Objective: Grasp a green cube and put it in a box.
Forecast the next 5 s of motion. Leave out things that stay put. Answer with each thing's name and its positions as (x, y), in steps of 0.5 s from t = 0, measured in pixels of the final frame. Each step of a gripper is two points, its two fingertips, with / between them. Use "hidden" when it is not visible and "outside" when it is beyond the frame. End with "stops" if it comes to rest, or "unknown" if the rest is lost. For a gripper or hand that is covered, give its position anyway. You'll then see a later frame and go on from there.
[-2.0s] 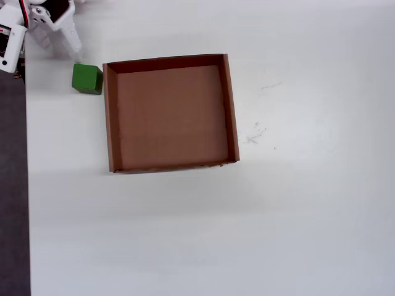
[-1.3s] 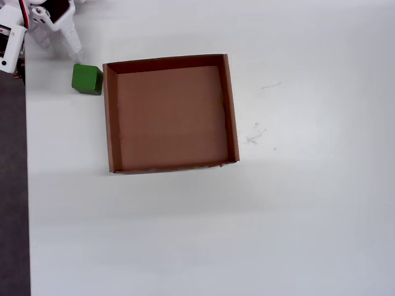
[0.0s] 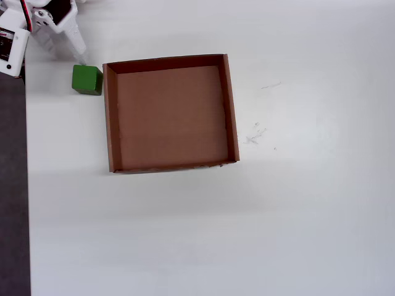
white robot gripper: (85, 64)/(54, 55) (83, 70)/(48, 59) (80, 66)/(36, 69) (80, 71)/(42, 87) (85, 89)/(56, 117) (91, 60)/(66, 88) (90, 67)/(68, 97) (93, 71)/(76, 102) (95, 71)/(81, 102) (95, 73)/(83, 105) (95, 74)/(85, 105)

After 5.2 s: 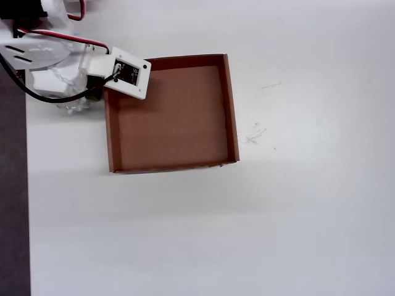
green cube: (89, 85) (89, 86) (89, 87) (84, 77) (71, 56) (91, 79) (116, 102) (127, 103) (133, 103) (140, 104) (141, 103)
white robot gripper: (96, 73)/(86, 104) (96, 73)/(86, 100) (95, 73)/(85, 101) (90, 64)/(80, 91) (81, 43)/(62, 66) (100, 66)/(80, 88) (124, 90)/(108, 115) (135, 91)/(119, 115) (141, 91)/(125, 116) (148, 92)/(131, 116) (149, 91)/(132, 116)

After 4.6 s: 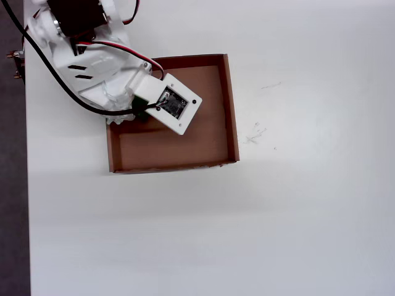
white robot gripper: (149, 92)/(133, 116) (149, 91)/(132, 116) (147, 88)/(129, 112) (100, 64)/(76, 81) (79, 49)/(46, 53) (82, 55)/(46, 51) (80, 59)/(46, 55) stops

